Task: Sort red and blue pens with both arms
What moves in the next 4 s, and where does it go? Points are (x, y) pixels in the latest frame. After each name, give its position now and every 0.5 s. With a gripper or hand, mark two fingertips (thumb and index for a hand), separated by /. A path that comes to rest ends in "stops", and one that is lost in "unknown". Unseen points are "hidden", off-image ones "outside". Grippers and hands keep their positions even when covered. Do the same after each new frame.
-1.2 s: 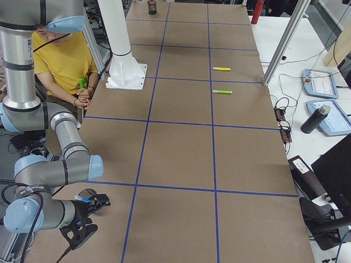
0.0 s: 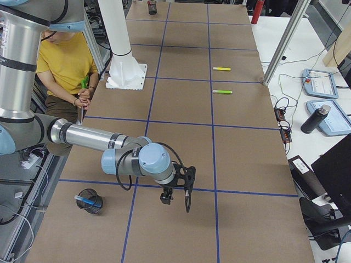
hand on the left: (87, 101)/(88, 105) (86, 101)/(88, 105) (86, 101)/(87, 105) (82, 101)/(84, 104) (74, 100)/(77, 103) (66, 99)/(70, 101) outside outside outside
robot's right gripper: (176, 176)/(172, 198) (194, 164)/(195, 182) (192, 166)/(192, 184) (188, 168)/(189, 186) (188, 169)/(188, 187) stops

